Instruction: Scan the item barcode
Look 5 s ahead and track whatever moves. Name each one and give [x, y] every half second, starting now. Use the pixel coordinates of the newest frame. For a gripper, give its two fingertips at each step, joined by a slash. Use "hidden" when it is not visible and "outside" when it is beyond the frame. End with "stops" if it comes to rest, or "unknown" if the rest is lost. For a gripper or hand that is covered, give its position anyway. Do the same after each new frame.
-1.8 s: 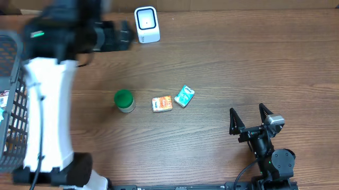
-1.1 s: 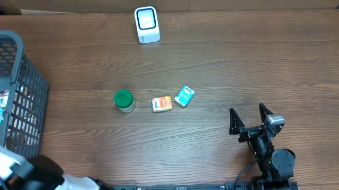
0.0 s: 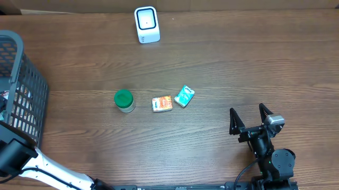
robot's left gripper: outside/[5, 108] [0, 120]/[1, 120] [3, 129]/[8, 124] outside/[7, 127] [3, 135]/[3, 135] outside outside/[7, 108] [15, 112]/[27, 102] [7, 122]/[24, 110] [14, 124]/[20, 119] [17, 124]/[17, 124]

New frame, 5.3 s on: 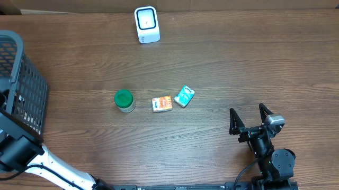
robot's left gripper: [15, 116]/[15, 116] [2, 100]/[6, 96] [11, 125]/[26, 112] [11, 130]/[29, 117] [13, 129]/[25, 120] [15, 127]/[16, 127] [10, 119]/[10, 119] outside/[3, 104] outside/[20, 107] [1, 120]/[18, 107] [8, 117]/[9, 116]

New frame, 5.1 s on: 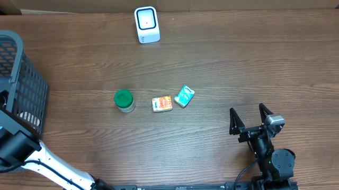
beige and brown snack pouch: [15, 112] [12, 107] [4, 87] [37, 57] [82, 48] [93, 76] [99, 94] [107, 104] [121, 106] [130, 104] [128, 103]
green-lidded jar: [124, 101] [124, 101] [124, 101] [124, 101] [124, 101] [124, 101] [124, 101] [128, 101] [141, 101] [153, 103] [156, 104]
orange tissue pack: [162, 104] [162, 104] [162, 104] [162, 104] [162, 104] [162, 104] [162, 104] [162, 104] [166, 105] [172, 106] [175, 107]
robot's left gripper: [8, 118]/[9, 117] [4, 105]/[5, 104] outside [16, 23]/[17, 23] [85, 38]/[86, 38] [96, 68]/[97, 68] [101, 88]/[102, 88] [107, 98]/[107, 98] [129, 98]/[130, 98] [132, 93]/[139, 93] [119, 84]/[144, 83]

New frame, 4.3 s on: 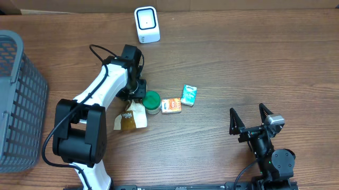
orange tissue pack: [171, 106] [174, 107] [177, 108] stops
robot's left gripper: [136, 97]/[137, 97] [122, 94]/[146, 94] [107, 58]/[135, 56] [22, 53]/[51, 36] outside outside outside/[9, 112] outside/[11, 129] outside/[6, 133] outside outside/[2, 135]

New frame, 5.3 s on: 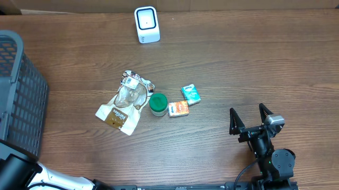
light turquoise wipes packet: hidden hidden hidden hidden hidden hidden hidden hidden [12, 119] [4, 75] [20, 54]
robot's left gripper: outside/[4, 131] [5, 130]/[16, 124] [20, 110]/[33, 104] [6, 108]/[27, 100] outside/[16, 109] outside/[16, 114] outside/[12, 122] [4, 126]/[7, 125] [6, 123]/[6, 123] [3, 76]/[3, 76] outside

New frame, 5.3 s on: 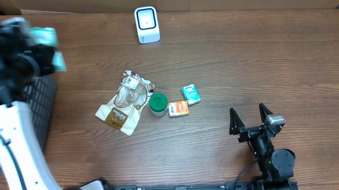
beige and brown snack pouch: [126, 102] [126, 102] [128, 102] [129, 101] [132, 98] stops
light turquoise wipes packet: [49, 50] [98, 84] [105, 93] [112, 101] [113, 103] [109, 104] [105, 104] stops
robot's left gripper: [52, 54]/[52, 54] [97, 87]/[98, 87] [102, 97]/[103, 97] [113, 103]/[114, 103] [104, 107]/[126, 104] [92, 83]/[119, 83] [61, 85]/[91, 81] [43, 84]/[74, 82] [34, 84]/[66, 81] [41, 81]/[72, 78] [62, 73]/[91, 73]

